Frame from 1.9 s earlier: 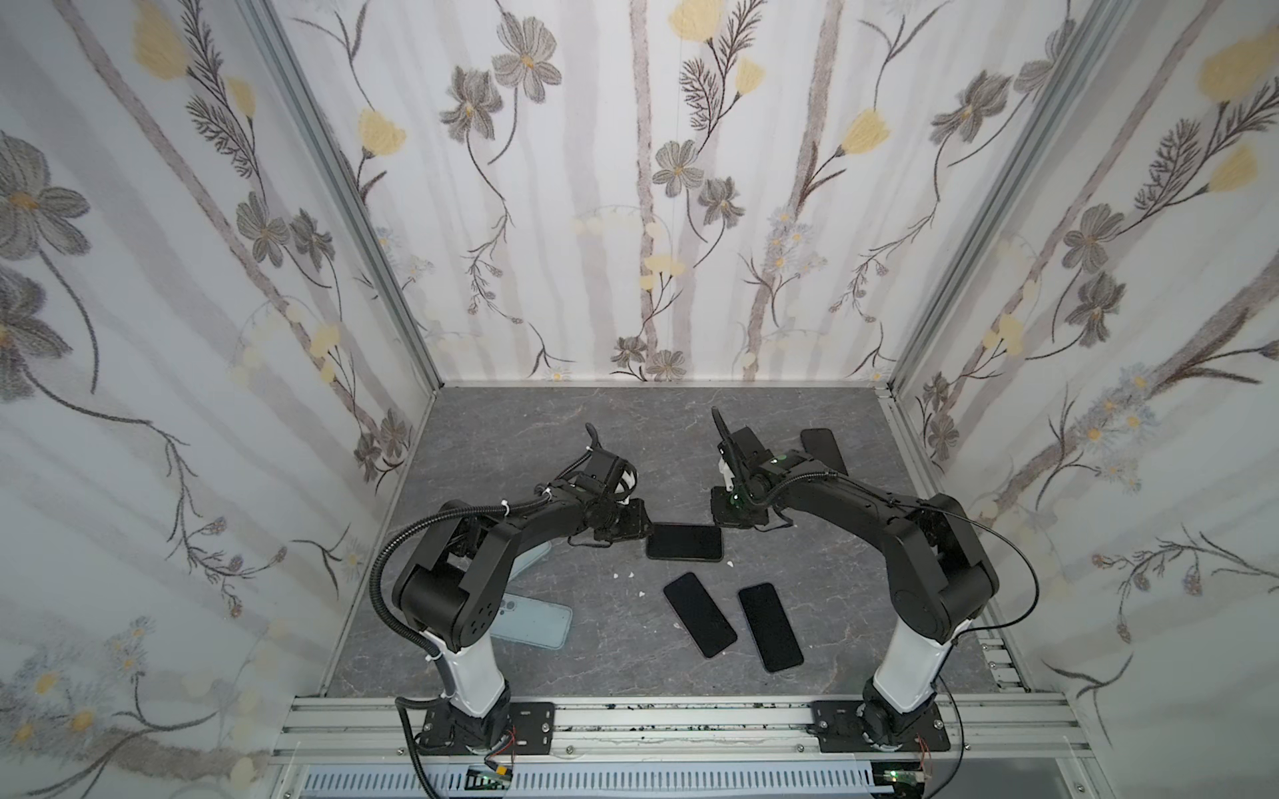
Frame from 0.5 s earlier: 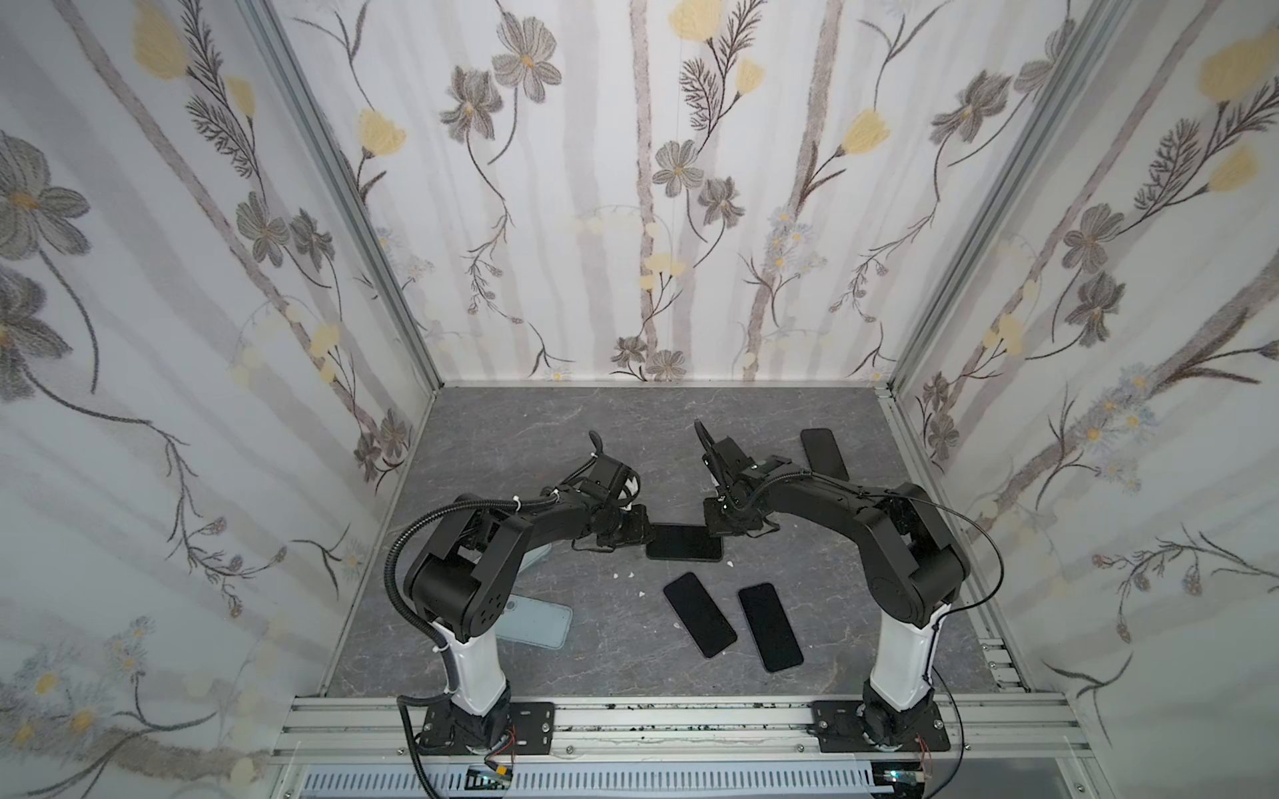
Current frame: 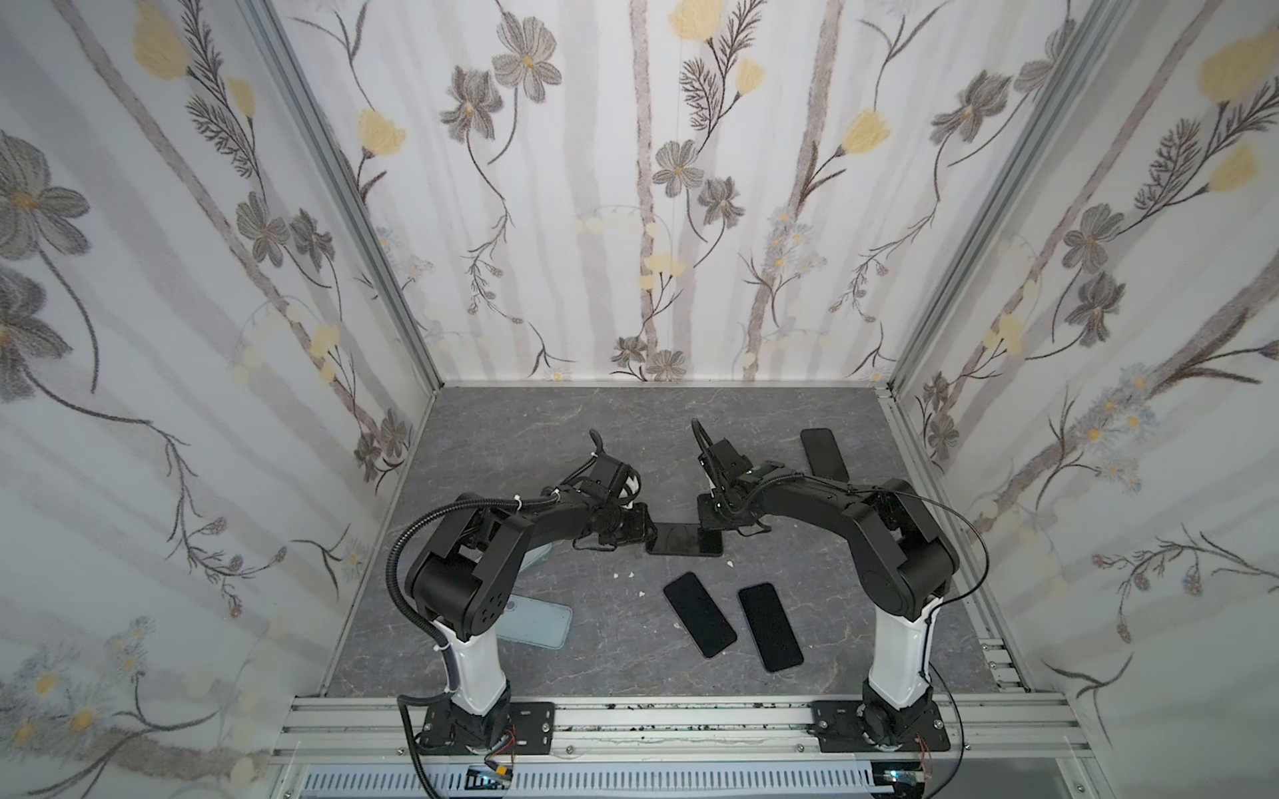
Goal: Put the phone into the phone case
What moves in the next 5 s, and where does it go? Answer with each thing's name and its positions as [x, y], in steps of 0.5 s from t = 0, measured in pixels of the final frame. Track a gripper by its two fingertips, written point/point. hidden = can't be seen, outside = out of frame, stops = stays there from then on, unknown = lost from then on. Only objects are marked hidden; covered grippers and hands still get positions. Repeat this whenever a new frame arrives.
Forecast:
black phone: [683, 541] [683, 541] [683, 541] [683, 541] [683, 541] [683, 541] [683, 541] [683, 541] [683, 533] [696, 505] [735, 453]
black phone case: [683, 541] [683, 541] [683, 541] [683, 541] [683, 541] [683, 541] [683, 541] [683, 541] [683, 533] [696, 505] [735, 453]
left gripper: [658, 527]/[653, 543] [649, 487]/[646, 501] [614, 489]/[602, 525] [609, 518]/[594, 558] stops
right gripper: [701, 513]/[705, 529] [683, 479]/[690, 495] [683, 515]/[705, 531] [687, 524]/[683, 552] [687, 525]/[683, 556] [687, 525]/[683, 558] [687, 525]/[683, 559] [685, 525]/[681, 559] [688, 518]/[680, 549] [703, 492]/[690, 520] [747, 447]/[726, 463]

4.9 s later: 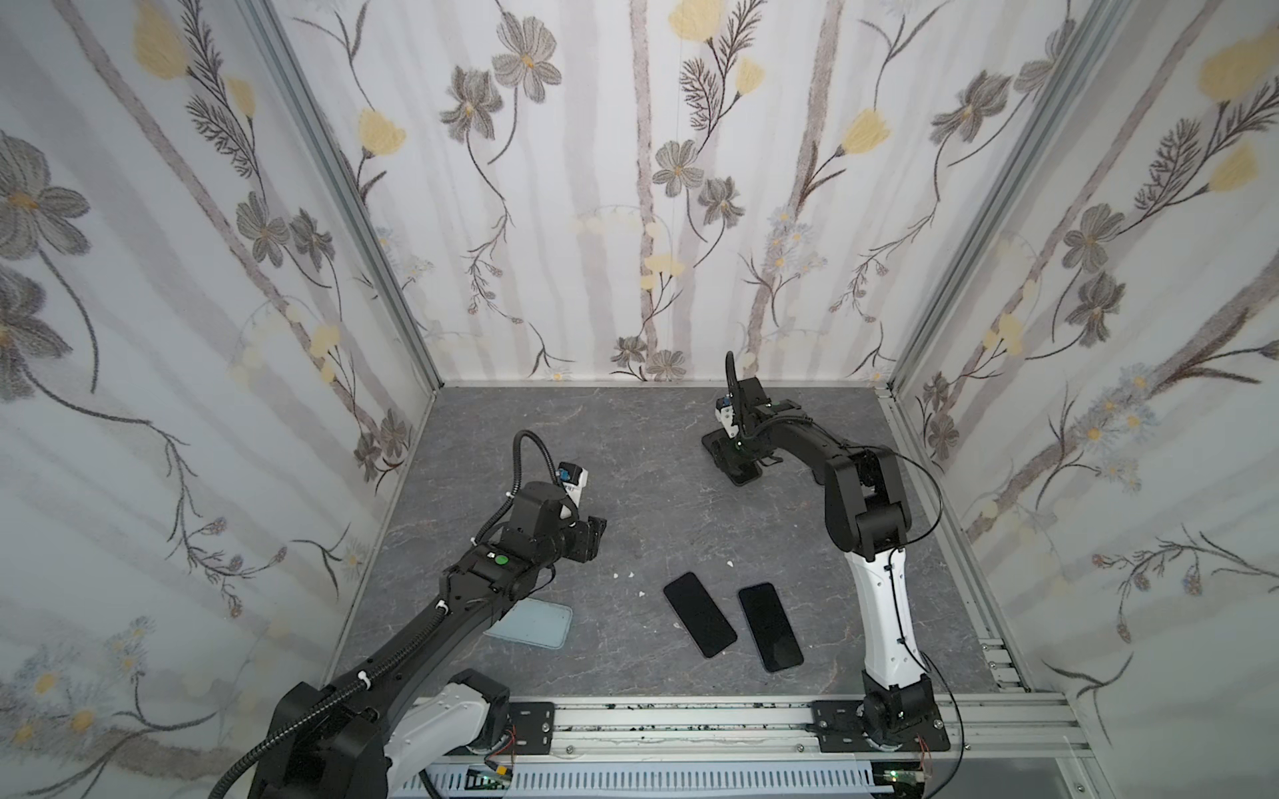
black phone: [699, 613] [699, 613] [699, 613] [699, 613] [699, 613] [699, 613] [699, 614] [695, 610] [682, 586] [667, 561] [661, 551]
left gripper: [608, 519]/[594, 559] [605, 517]/[594, 557] [611, 510]/[599, 549] [610, 506]/[601, 541] [605, 505]/[599, 537] [604, 511]/[598, 543] [605, 516]/[599, 547] [617, 517]/[610, 543] [638, 514]/[631, 535] [644, 515]/[639, 534] [647, 518]/[642, 535]
right gripper: [743, 447]/[723, 465] [763, 443]/[737, 451] [738, 443]/[733, 466] [702, 516]/[712, 548] [668, 613]/[686, 649] [671, 613]/[689, 650] [674, 612]/[692, 650] [674, 607]/[694, 644] [675, 594]/[695, 628] [672, 579]/[691, 602] [670, 573]/[688, 591]

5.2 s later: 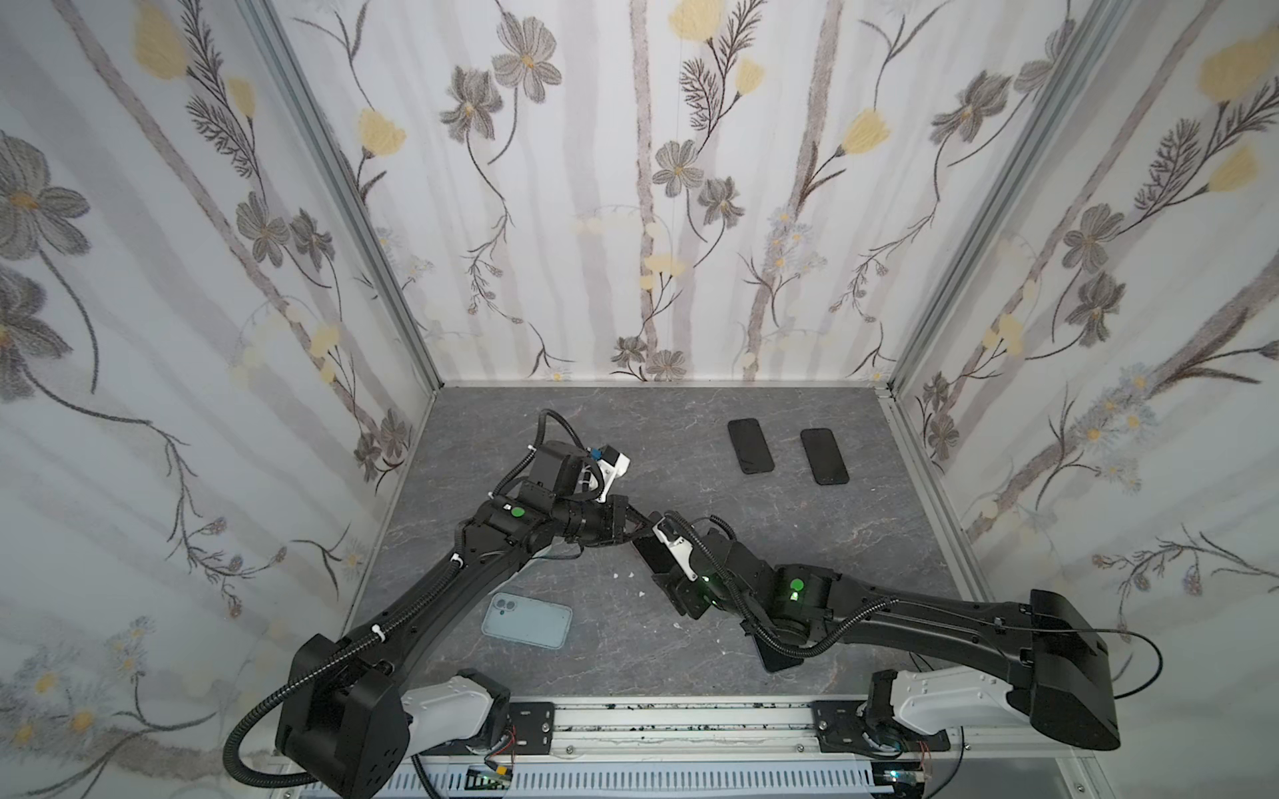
black phone: [661, 551] [646, 474] [656, 429] [667, 425] [668, 427] [670, 426] [671, 426] [712, 420] [741, 418] [739, 426] [737, 434]
left gripper: [647, 519]/[642, 535] [621, 456]/[615, 470] [616, 421]/[614, 431] [620, 419]/[618, 427] [613, 420]/[614, 429] [599, 417]/[607, 427] [586, 414]/[600, 426] [569, 492]/[577, 506] [558, 552]/[560, 570] [560, 567]/[554, 592] [562, 582]/[548, 613]
right gripper: [669, 573]/[687, 591] [653, 510]/[682, 556] [714, 438]/[743, 419] [716, 432]/[733, 417] [706, 441]/[723, 429] [708, 436]/[722, 428] [709, 432]/[722, 428] [746, 436]/[756, 426] [771, 442]/[781, 427] [769, 448]/[779, 433] [767, 455]/[777, 439]

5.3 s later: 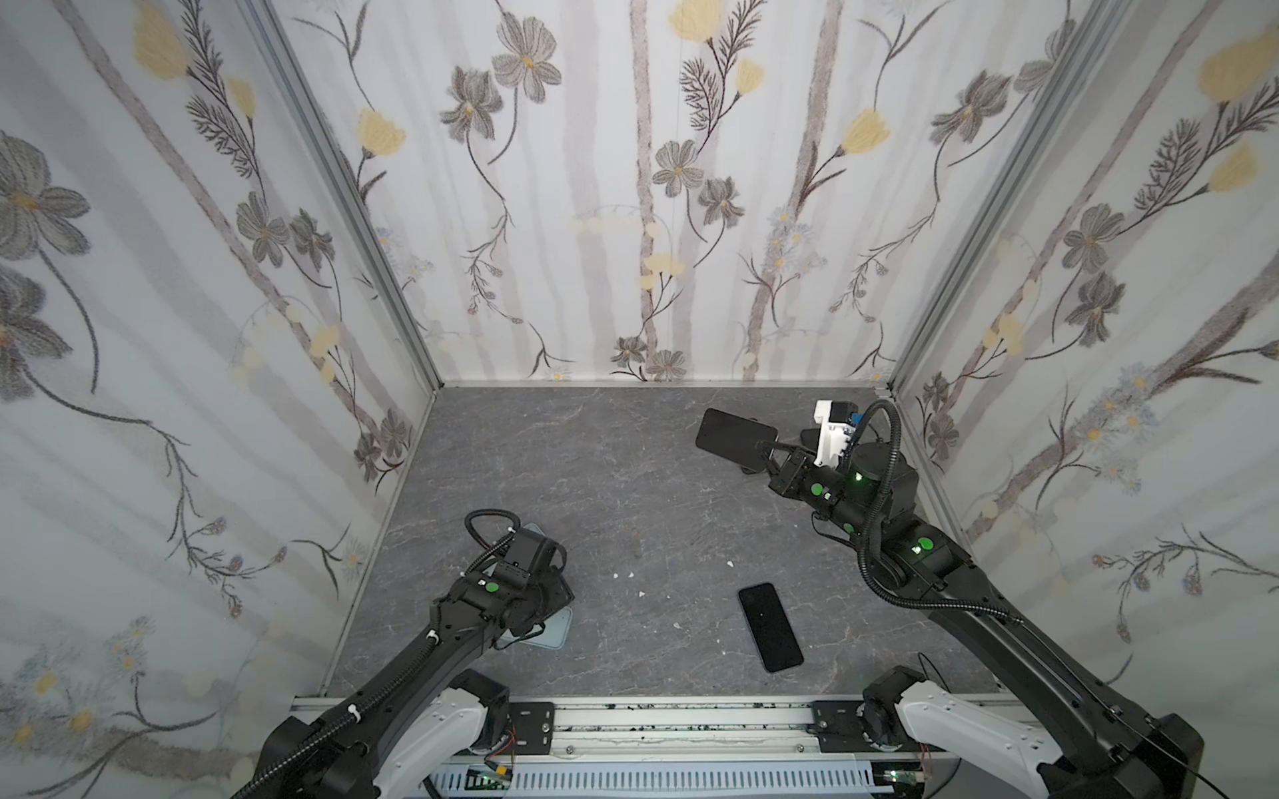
black phone: [735, 439] [746, 443] [757, 447] [776, 443] [769, 442] [711, 491] [688, 515] [682, 525] [676, 546] [666, 564] [659, 577]
light blue phone case: [528, 621] [551, 624] [574, 627] [640, 592] [651, 585] stops
left gripper: [564, 591]/[544, 627] [598, 591]/[574, 623] [632, 591]/[604, 619] [688, 559]/[667, 582] [681, 548]/[666, 566] [627, 553]/[621, 571] [614, 562]/[611, 578] [617, 568]/[613, 582] [619, 572]/[615, 586] stops
right gripper: [765, 459]/[775, 443] [775, 465]/[784, 449] [785, 471]/[793, 455] [802, 467]/[812, 451] [797, 464]/[805, 450] [735, 497]/[741, 485] [708, 513]/[714, 501] [699, 522]/[707, 510] [692, 535]/[700, 523] [683, 550]/[690, 538] [681, 565]/[687, 553]

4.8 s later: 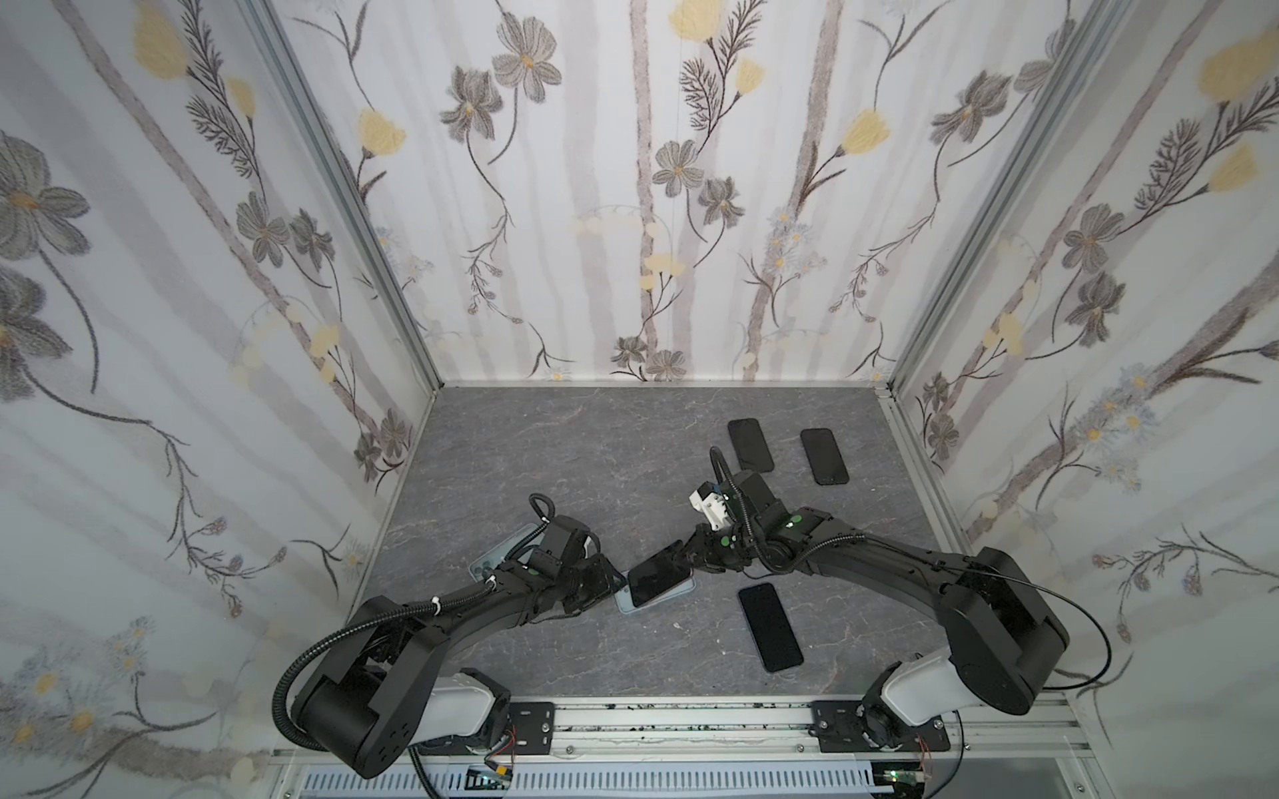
black phone: [659, 573] [659, 583] [672, 587] stops
light blue phone case: [652, 585] [661, 597] [673, 594] [676, 585] stops
left gripper: [624, 575]/[618, 589] [632, 573]/[626, 589] [641, 580]/[635, 599] [646, 582]/[639, 601] [649, 579]/[642, 597] [649, 577]/[642, 593] [649, 577]/[642, 593] [648, 576]/[642, 593] [646, 575]/[640, 592] [638, 575]/[634, 589] [632, 573]/[626, 589]
right gripper: [677, 559]/[683, 547] [687, 573]/[693, 561] [702, 583]/[707, 572] [706, 582]/[711, 572] [704, 578]/[709, 568] [705, 579]/[709, 569] [703, 581]/[709, 572] [707, 583]/[712, 572] [709, 580]/[715, 566] [704, 557]/[714, 542] [713, 553]/[725, 537]

